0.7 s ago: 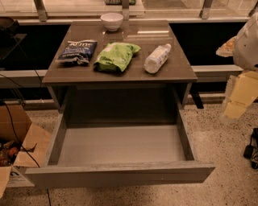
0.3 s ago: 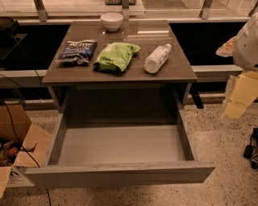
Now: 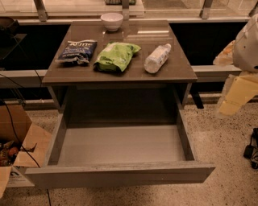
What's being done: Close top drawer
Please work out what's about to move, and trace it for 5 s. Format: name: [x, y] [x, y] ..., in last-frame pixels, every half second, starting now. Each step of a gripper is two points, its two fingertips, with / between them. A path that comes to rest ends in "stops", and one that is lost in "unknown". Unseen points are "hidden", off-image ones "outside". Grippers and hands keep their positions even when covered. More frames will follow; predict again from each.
grey top drawer: [121, 136] [121, 136] [121, 136] [121, 136] [121, 136] [121, 136] [121, 136] [121, 132] [121, 128] [120, 122] [120, 119]
robot gripper with yellow fingers: [214, 63]/[219, 115] [204, 94]/[206, 116] [197, 120]/[196, 132] [190, 138]/[188, 149] [187, 152]/[185, 162] [185, 167]/[183, 176] [181, 177]/[179, 185] [178, 173]/[177, 181] [175, 166]/[174, 175] [171, 160]/[170, 168] [167, 154]/[165, 162]

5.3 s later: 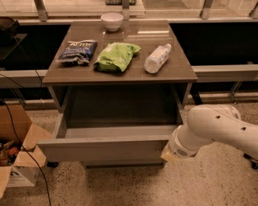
grey top drawer: [120, 117] [120, 114] [120, 111] [120, 108] [120, 106] [120, 104] [120, 103] [120, 99] [120, 96] [120, 93] [120, 90]
robot gripper with yellow fingers: [164, 150]/[162, 157] [161, 145]/[159, 152] [158, 139]/[156, 147] [157, 136]/[154, 144] [155, 133]/[153, 141] [154, 130]/[152, 137] [153, 127]/[151, 134] [156, 120]/[151, 144] [160, 113]/[151, 154] [154, 113]/[148, 137] [148, 113]/[146, 121]

